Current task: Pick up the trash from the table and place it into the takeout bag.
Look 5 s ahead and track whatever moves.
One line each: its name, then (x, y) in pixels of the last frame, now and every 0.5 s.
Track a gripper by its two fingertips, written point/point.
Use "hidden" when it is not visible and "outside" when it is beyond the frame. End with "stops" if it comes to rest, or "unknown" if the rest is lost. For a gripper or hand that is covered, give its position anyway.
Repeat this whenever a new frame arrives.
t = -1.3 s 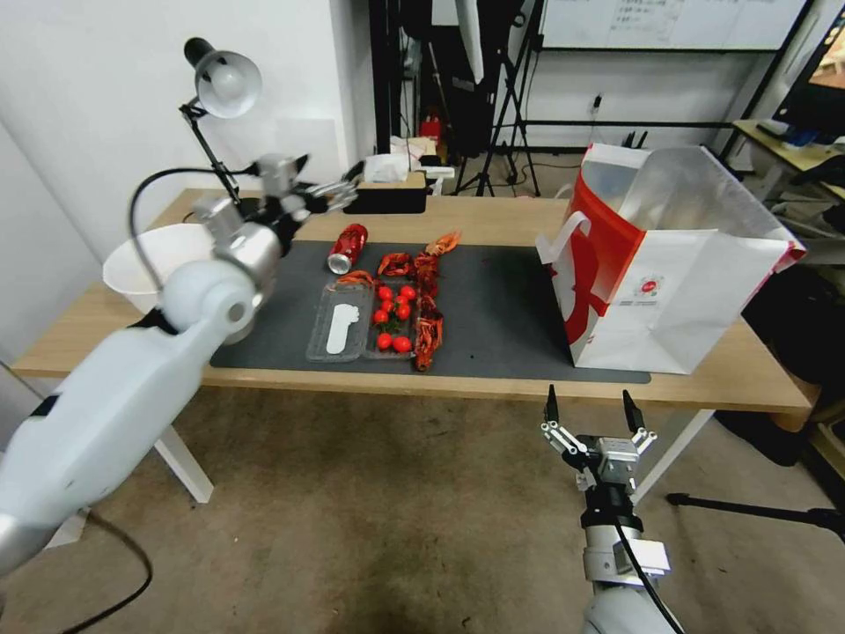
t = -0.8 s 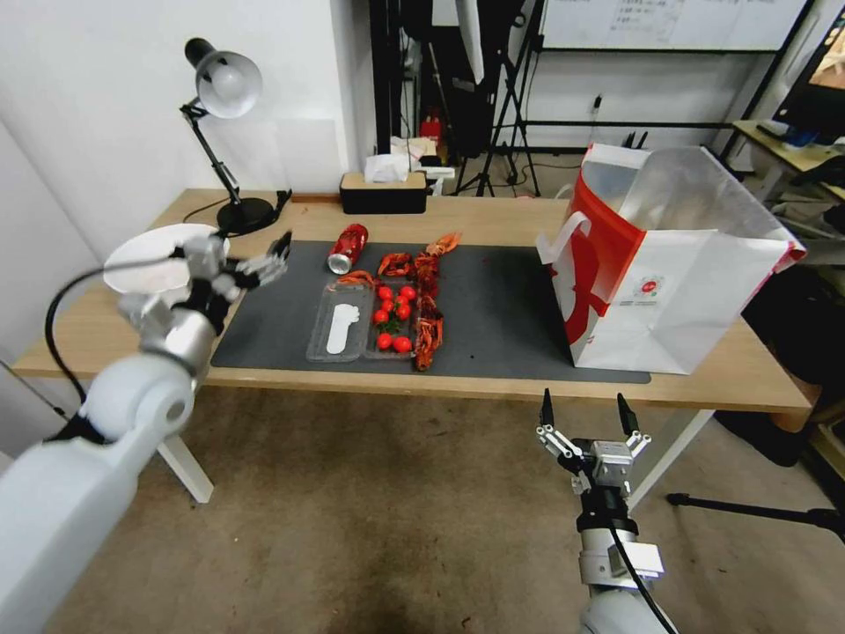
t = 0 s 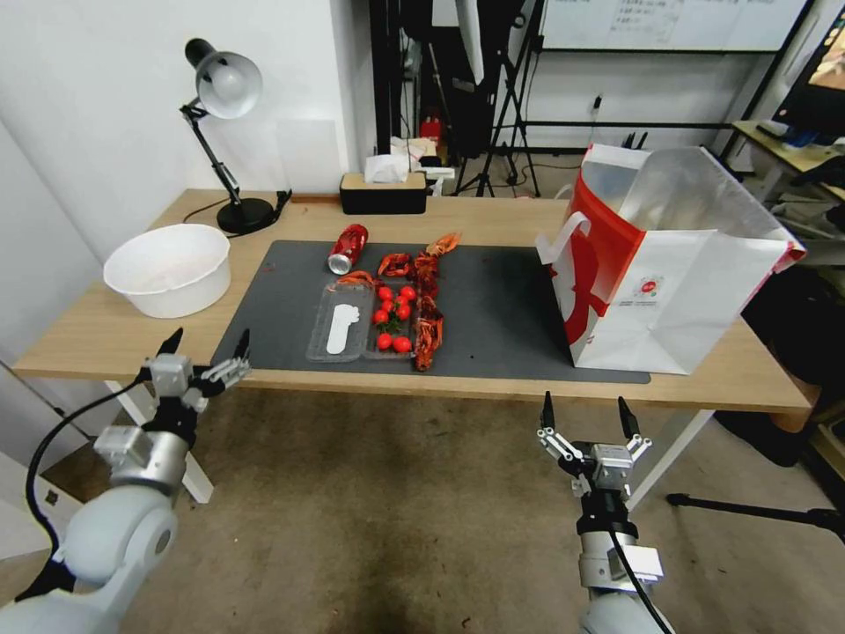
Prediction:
red soda can: (347, 248) (347, 248) (347, 248) (347, 248) (347, 248) (347, 248) (347, 248) (347, 248) (348, 240) (402, 190) (548, 133)
robot's left gripper: (185, 330)/(247, 332) (183, 366)/(246, 369) (191, 356)/(254, 361) (243, 296)/(300, 307) (278, 261)/(327, 267) (315, 252)/(360, 256) (310, 255)/(353, 258) (319, 256)/(357, 258) (332, 257)/(354, 258) (365, 199)/(388, 203) (545, 129)/(573, 140)

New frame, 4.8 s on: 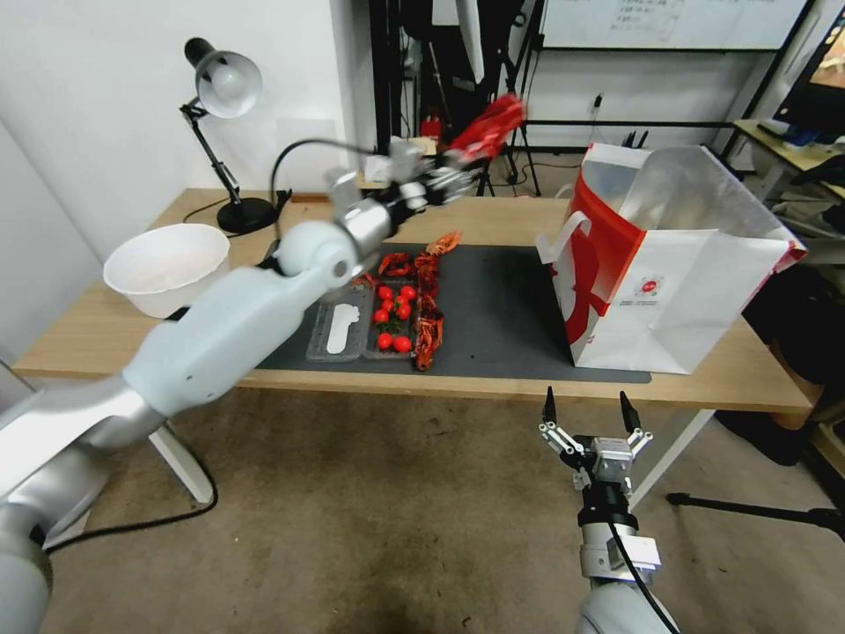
red soda can: (483, 133) (645, 131) (690, 189) hidden hidden hidden hidden hidden hidden hidden hidden
robot's left gripper: (471, 147)/(496, 156) (630, 129)/(661, 143) (665, 170)/(695, 186) (625, 146)/(682, 171) (476, 86)/(530, 94) (373, 147)/(422, 151) (276, 209)/(328, 216) (234, 265)/(294, 274) (195, 331)/(257, 335) (189, 358)/(252, 360) (194, 370)/(256, 373)

